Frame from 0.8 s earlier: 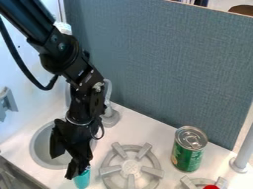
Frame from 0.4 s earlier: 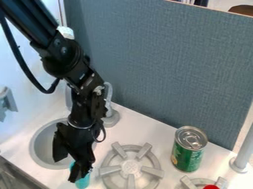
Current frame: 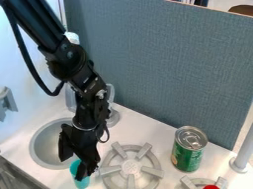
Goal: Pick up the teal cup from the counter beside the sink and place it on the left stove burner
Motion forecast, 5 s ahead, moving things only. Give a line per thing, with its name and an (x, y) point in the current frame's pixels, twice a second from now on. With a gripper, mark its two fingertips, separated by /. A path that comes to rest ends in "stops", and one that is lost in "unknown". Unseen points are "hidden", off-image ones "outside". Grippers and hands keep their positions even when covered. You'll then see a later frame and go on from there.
teal plastic cup: (80, 174) (80, 174) (80, 174) (80, 174) (80, 174) (88, 162) (103, 149) (113, 150) (122, 151) (130, 153) (133, 159)
black robot gripper: (63, 160)/(79, 180) (67, 167)/(83, 186) (70, 169)/(87, 188) (74, 172)/(91, 188) (79, 174)/(87, 184) (87, 162)/(92, 170) (102, 149)/(106, 155) (112, 149)/(115, 156) (121, 150)/(125, 157) (129, 152)/(132, 159) (132, 159)/(135, 167)

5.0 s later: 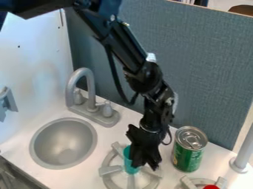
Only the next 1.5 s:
black robot gripper: (132, 159)/(135, 167) (128, 158)/(136, 170) (139, 133)/(154, 153) (173, 166)/(194, 183)

